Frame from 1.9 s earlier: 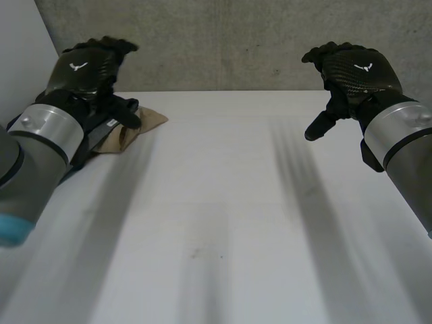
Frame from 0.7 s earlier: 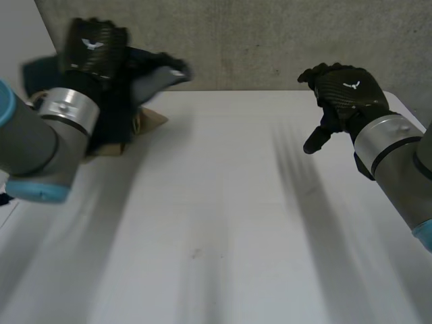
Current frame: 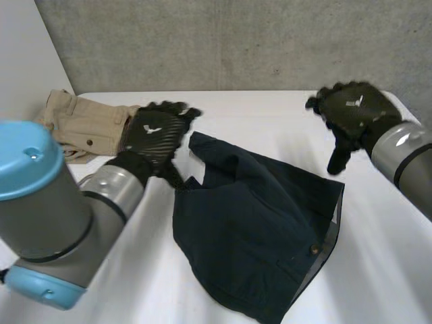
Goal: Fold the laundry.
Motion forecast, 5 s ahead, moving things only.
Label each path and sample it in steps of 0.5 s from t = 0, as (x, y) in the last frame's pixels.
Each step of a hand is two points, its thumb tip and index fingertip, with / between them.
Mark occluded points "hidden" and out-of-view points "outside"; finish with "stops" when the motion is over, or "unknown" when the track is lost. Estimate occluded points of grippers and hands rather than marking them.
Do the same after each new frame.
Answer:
dark navy shorts: (255, 223) (255, 220) (252, 207) (244, 208) (236, 209) (231, 210) (234, 209) (242, 203) (252, 196) (267, 190) (267, 190)
left robot hand: (181, 187)/(200, 113) (175, 219)/(200, 164) (181, 191)/(197, 151) (171, 190)/(187, 142) (160, 189)/(178, 132) (151, 192)/(168, 131) (144, 200)/(159, 139) (144, 203)/(160, 141) (145, 208)/(161, 148) (156, 227)/(173, 173) (179, 249)/(197, 198)
right robot hand: (333, 171)/(307, 106) (302, 232)/(289, 176) (306, 200)/(292, 166) (303, 203)/(290, 170) (299, 206)/(288, 173) (303, 200)/(291, 163) (315, 183)/(303, 137) (320, 168)/(310, 135) (325, 151)/(317, 123) (332, 153)/(317, 105) (330, 253)/(305, 199)

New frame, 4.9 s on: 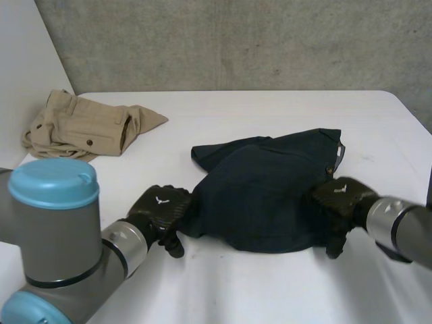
dark navy shorts: (267, 190) (269, 189) (269, 186) (269, 183) (256, 146) (250, 121) (227, 88) (220, 129) (236, 221) (246, 200) (243, 183)
left robot hand: (178, 254)/(196, 202) (182, 228)/(200, 184) (189, 223)/(203, 176) (194, 207)/(205, 172) (157, 119)/(173, 87) (145, 65)/(160, 34) (144, 57)/(156, 27) (152, 160)/(165, 131) (147, 294)/(164, 268) (183, 192)/(196, 166) (187, 136)/(202, 80)
right robot hand: (332, 254)/(305, 199) (319, 248)/(303, 200) (323, 236)/(308, 200) (326, 227)/(310, 200) (361, 127)/(340, 100) (346, 63)/(327, 36) (314, 61)/(299, 34) (305, 146)/(287, 121) (333, 260)/(314, 235) (322, 188)/(309, 167) (319, 139)/(308, 99)

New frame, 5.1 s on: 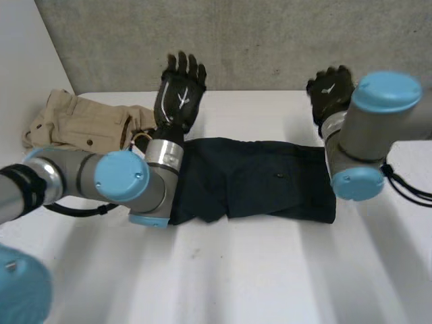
dark navy shorts: (242, 181) (242, 181) (278, 186) (282, 189) (255, 191) (255, 196) (254, 199) (253, 200) (251, 196) (250, 189) (297, 154)
left robot hand: (186, 130)/(202, 66) (174, 206)/(193, 141) (175, 210)/(194, 145) (178, 198)/(197, 132) (194, 182)/(211, 117) (222, 194)/(238, 136) (232, 196)/(248, 138) (231, 180)/(253, 112) (229, 186)/(257, 114) (226, 197)/(261, 122) (225, 206)/(261, 132)
right robot hand: (320, 133)/(309, 88) (322, 221)/(308, 169) (362, 195)/(347, 160) (318, 192)/(302, 172) (229, 208)/(213, 186) (263, 195)/(245, 153) (284, 188)/(270, 136) (306, 176)/(297, 117) (302, 177)/(294, 132) (291, 182)/(284, 156) (335, 154)/(328, 134)

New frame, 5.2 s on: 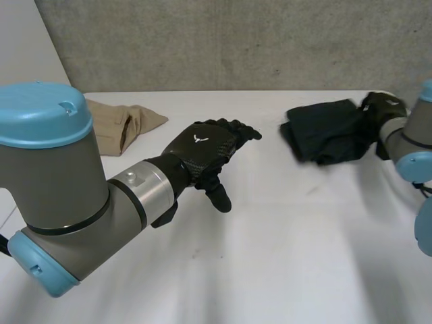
dark navy shorts: (329, 132) (397, 134) (397, 139) hidden hidden (397, 140) stops
beige shorts: (88, 128) (88, 128) (88, 128) (88, 128) (95, 120) (129, 131) (224, 213) (225, 213) (227, 194) (220, 107) (213, 57)
left robot hand: (225, 209)/(261, 137) (227, 213)/(261, 142) (208, 178)/(237, 104) (128, 144)/(142, 85) (113, 131)/(124, 89) (166, 138)/(184, 96) (225, 217)/(263, 148) (113, 190)/(128, 140) (120, 186)/(128, 167) outside outside
right robot hand: (367, 135)/(360, 113) outside outside (332, 154)/(311, 103) (293, 200)/(264, 141) (331, 191)/(308, 128) (328, 169)/(307, 105) (271, 188)/(250, 141) (263, 180)/(256, 161) outside outside

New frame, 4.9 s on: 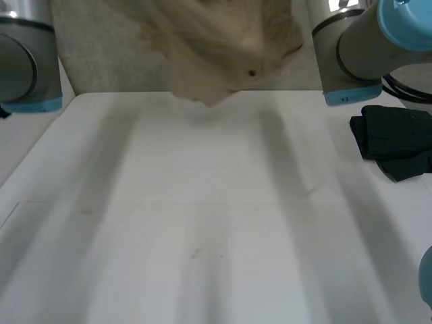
beige shorts: (215, 37) (206, 137) (214, 210) (213, 223) (205, 232) (202, 230) (202, 225) (202, 220) (202, 220) (202, 220) (209, 188)
left robot hand: outside (123, 199)/(132, 176) (117, 276)/(155, 215) (141, 195)/(168, 146) (150, 187)/(161, 166) (123, 206)/(136, 182) (117, 265)/(139, 233) (111, 323)/(141, 283) (132, 323)/(148, 307) (130, 317)/(144, 287) (137, 162)/(146, 136)
right robot hand: outside (281, 186)/(262, 165) (299, 248)/(280, 231) (301, 265)/(280, 247) (299, 268)/(279, 251) (297, 262)/(277, 242) (294, 248)/(276, 226) (292, 234)/(275, 209) (294, 231)/(281, 207) (296, 229)/(283, 206) (297, 172)/(283, 145)

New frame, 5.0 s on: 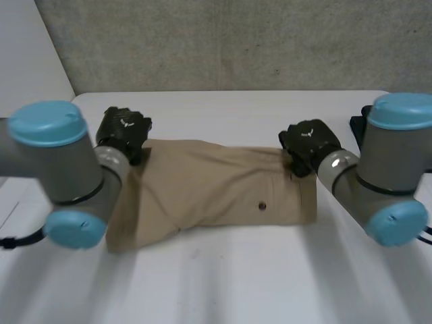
beige shorts: (209, 188) (216, 173) (216, 173) (216, 172) (220, 177) (225, 184) (231, 192) stops
left robot hand: (137, 162)/(146, 136) (154, 134)/(167, 101) (140, 188)/(153, 128) (132, 186)/(139, 148) (136, 176)/(142, 139) (150, 162)/(157, 112) (163, 148)/(172, 85) (178, 159)/(191, 93) (195, 186)/(214, 126) (202, 179)/(229, 111) (202, 177)/(230, 106)
right robot hand: (297, 172)/(283, 145) (279, 144)/(267, 112) (294, 171)/(275, 118) (290, 196)/(278, 156) (279, 204)/(264, 163) (262, 199)/(238, 149) (244, 195)/(213, 136) (252, 191)/(221, 131) (275, 187)/(252, 131) (272, 225)/(251, 165) (256, 229)/(240, 186)

